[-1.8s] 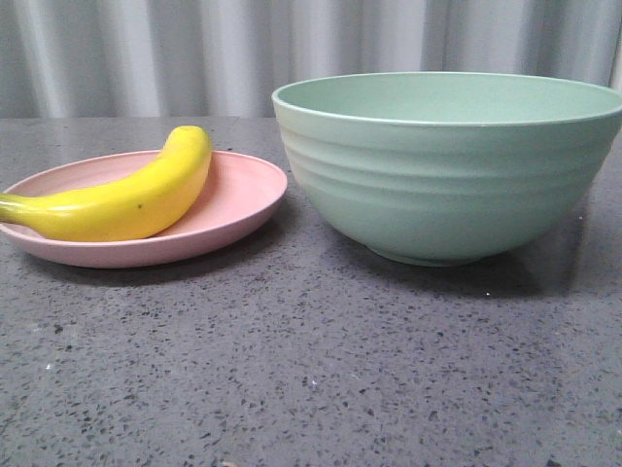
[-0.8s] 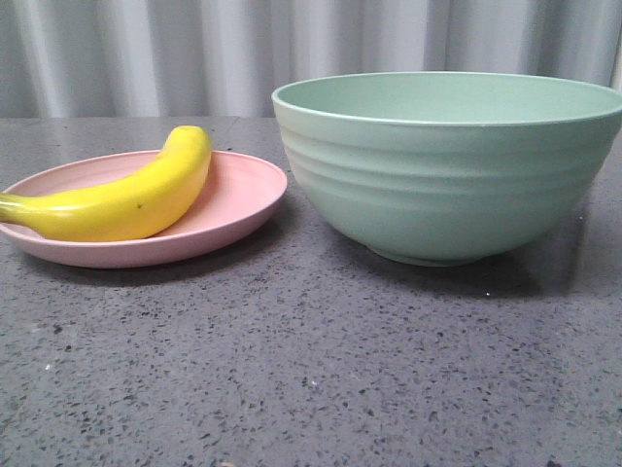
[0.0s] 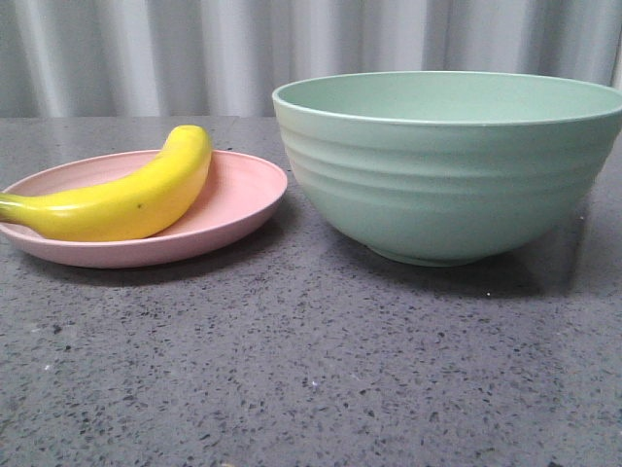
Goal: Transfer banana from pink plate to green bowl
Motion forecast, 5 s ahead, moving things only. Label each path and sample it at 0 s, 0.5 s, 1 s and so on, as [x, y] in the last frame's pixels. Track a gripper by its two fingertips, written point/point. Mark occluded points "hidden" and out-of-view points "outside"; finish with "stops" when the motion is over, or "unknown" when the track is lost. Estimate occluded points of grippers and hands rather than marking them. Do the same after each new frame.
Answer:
yellow banana: [128, 195] [128, 195] [128, 195] [126, 195] [119, 197] [133, 133] [206, 44] [262, 19] [285, 29] [307, 39] [336, 32]
black robot gripper: outside outside outside [147, 175]/[84, 164] [173, 232]/[114, 199] [190, 165]/[139, 137] [279, 71]/[224, 44] [344, 42]/[286, 16] [368, 50]/[309, 22] [392, 57]/[332, 29] outside

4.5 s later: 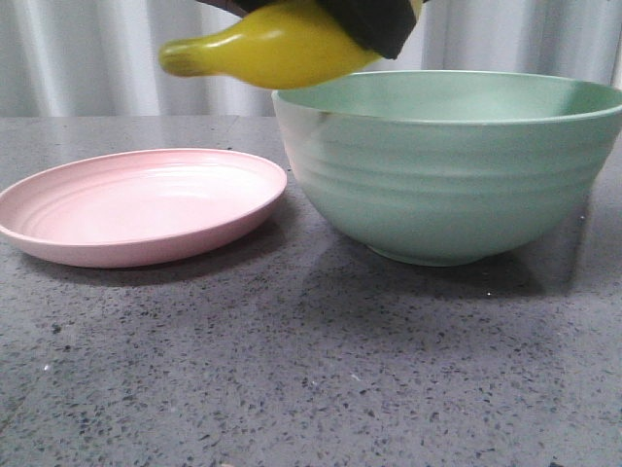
yellow banana: [307, 39] [336, 32] [364, 57] [390, 138] [400, 139] stops

